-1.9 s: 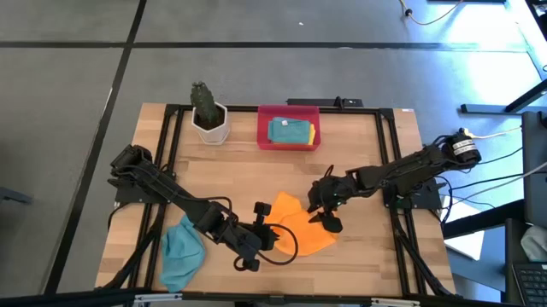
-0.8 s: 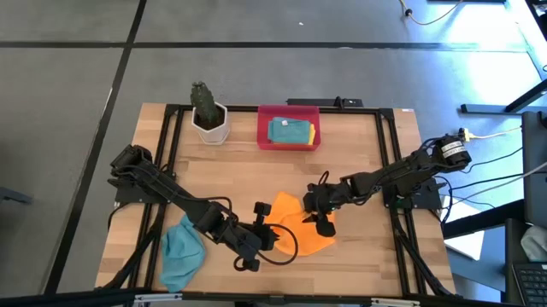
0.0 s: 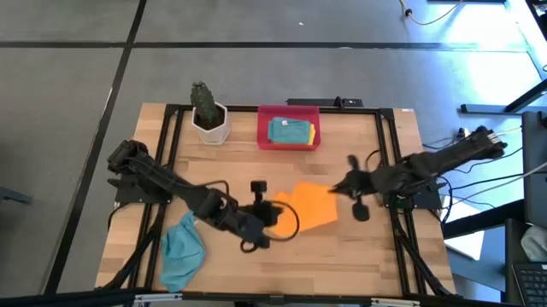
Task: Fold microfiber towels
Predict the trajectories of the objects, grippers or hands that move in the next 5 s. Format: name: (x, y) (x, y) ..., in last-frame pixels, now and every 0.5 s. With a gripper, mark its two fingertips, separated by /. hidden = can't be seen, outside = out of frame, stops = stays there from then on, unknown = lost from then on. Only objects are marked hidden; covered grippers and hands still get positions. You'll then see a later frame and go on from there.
orange microfiber towel: (303, 208) (312, 155) (302, 184) (292, 213) (291, 210) (290, 207) (290, 204) stops
robot's left gripper: (283, 210)/(283, 210) (277, 135)/(277, 135) (270, 171)/(270, 171) (266, 245)/(266, 245) (261, 245)/(261, 245) (260, 208)/(260, 208) (252, 202)/(252, 202) (254, 191)/(254, 191) (247, 180)/(250, 185) (257, 199)/(261, 205) (284, 227)/(284, 231)
robot's right gripper: (328, 193)/(328, 193) (352, 145)/(352, 145) (345, 171)/(345, 171) (338, 239)/(338, 239) (334, 237)/(334, 237) (331, 196)/(331, 196) (320, 189)/(320, 189) (319, 179)/(319, 179) (319, 174)/(323, 167) (321, 201)/(323, 192) (308, 232)/(308, 222)

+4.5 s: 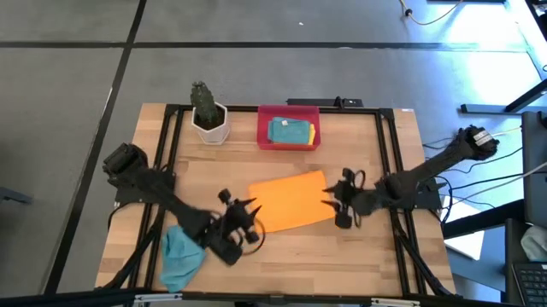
robot's left gripper: (257, 199)/(261, 205) (284, 227)/(284, 231) (278, 217)/(278, 218) (252, 200)/(252, 201) (255, 192)/(255, 194) (255, 193)/(255, 194) (256, 189)/(256, 190) (256, 190)/(256, 191) (256, 200)/(255, 206) (256, 204)/(254, 214) (261, 201)/(260, 210)
robot's right gripper: (321, 201)/(323, 192) (308, 232)/(308, 222) (300, 218)/(301, 209) (282, 230)/(280, 220) (264, 240)/(261, 224) (260, 237)/(258, 221) (261, 231)/(260, 225) (262, 230)/(261, 229) (269, 223)/(269, 223) (280, 213)/(280, 212) (281, 212)/(281, 212)

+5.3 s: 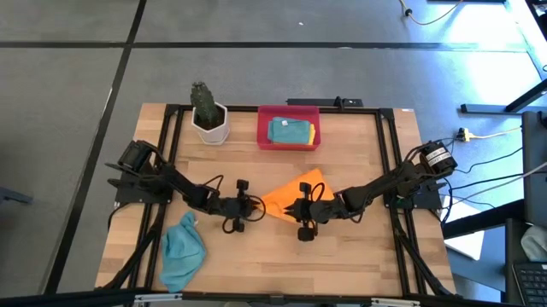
orange microfiber towel: (298, 197) (298, 197) (298, 197) (299, 197) (296, 198) (286, 191) (287, 167) (284, 177) (280, 207) stops
robot's left gripper: (260, 204)/(260, 206) (262, 204)/(262, 204) (262, 203)/(262, 203) (261, 204)/(261, 204) (260, 201)/(260, 201) (260, 182)/(260, 182) (264, 137)/(264, 137) (255, 175)/(255, 175) (254, 241)/(254, 241) (260, 208)/(260, 208) (262, 189)/(262, 189)
robot's right gripper: (283, 213)/(283, 210) (284, 221)/(285, 207) (279, 214)/(281, 204) (281, 208)/(281, 207) (290, 215)/(290, 215) (293, 190)/(294, 190) (302, 149)/(302, 149) (302, 183)/(302, 182) (299, 246)/(299, 246) (302, 212)/(302, 212) (301, 191)/(301, 191)

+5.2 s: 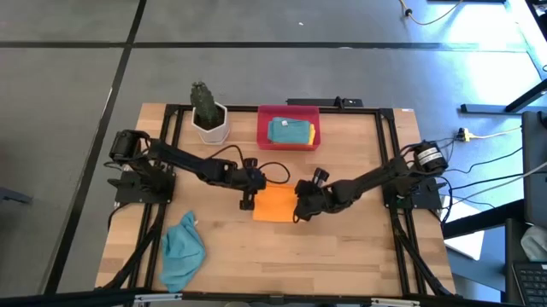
orange microfiber towel: (279, 203) (279, 202) (279, 201) (279, 200) (278, 199) (277, 193) stops
robot's left gripper: (262, 187)/(262, 188) (262, 182)/(262, 187) (270, 196)/(270, 201) (263, 217)/(262, 221) (254, 215)/(253, 219) (252, 195)/(250, 198) (267, 210)/(267, 214) (273, 218)/(271, 224) (277, 210)/(272, 219) (277, 213)/(272, 221) (275, 210)/(271, 216)
robot's right gripper: (301, 190)/(301, 189) (305, 184)/(308, 179) (305, 190)/(307, 184) (297, 186)/(298, 185) (305, 185)/(305, 185) (303, 208)/(303, 208) (296, 193)/(296, 193) (296, 190)/(296, 190) (295, 192)/(295, 191) (295, 192)/(295, 191) (295, 197)/(295, 197)

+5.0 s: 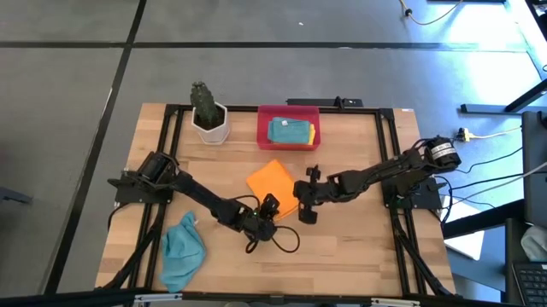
orange microfiber towel: (275, 189) (274, 193) (270, 198) (266, 201) (264, 200) (265, 201) (271, 207) (271, 214) (266, 217) (262, 216) (260, 232)
robot's left gripper: (275, 210)/(271, 216) (273, 214)/(273, 214) (269, 226)/(269, 226) (258, 224)/(258, 224) (260, 223)/(260, 223) (260, 223)/(260, 223) (261, 216)/(261, 216) (254, 232)/(254, 232) (252, 245)/(252, 245) (246, 229)/(246, 229) (243, 247)/(243, 247)
robot's right gripper: (295, 197)/(295, 197) (302, 214)/(301, 211) (300, 231)/(299, 217) (291, 229)/(291, 216) (285, 226)/(285, 213) (287, 222)/(287, 216) (290, 227)/(290, 226) (289, 237)/(289, 236) (287, 251)/(287, 250) (279, 238)/(279, 237) (279, 257)/(279, 257)

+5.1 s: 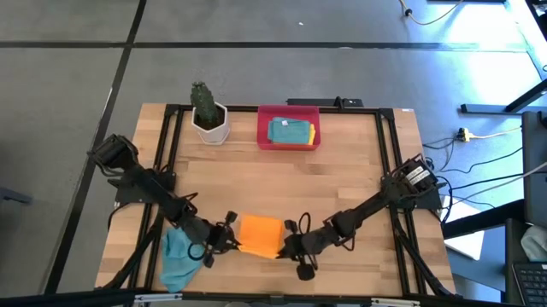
orange microfiber towel: (260, 236) (257, 228) (259, 217) (262, 209) (264, 204) (264, 203) (266, 198) stops
robot's left gripper: (243, 249)/(243, 249) (246, 225)/(246, 225) (248, 216)/(248, 216) (249, 204)/(249, 205) (250, 192)/(250, 198) (253, 195)/(253, 201) (253, 183)/(254, 189) (256, 201)/(256, 207) (263, 206)/(261, 218) (263, 201)/(261, 211) (261, 201)/(261, 201)
robot's right gripper: (277, 259)/(277, 259) (273, 230)/(273, 230) (277, 217)/(277, 216) (280, 207)/(280, 205) (283, 201)/(286, 196) (278, 206)/(280, 200) (278, 195)/(281, 191) stops

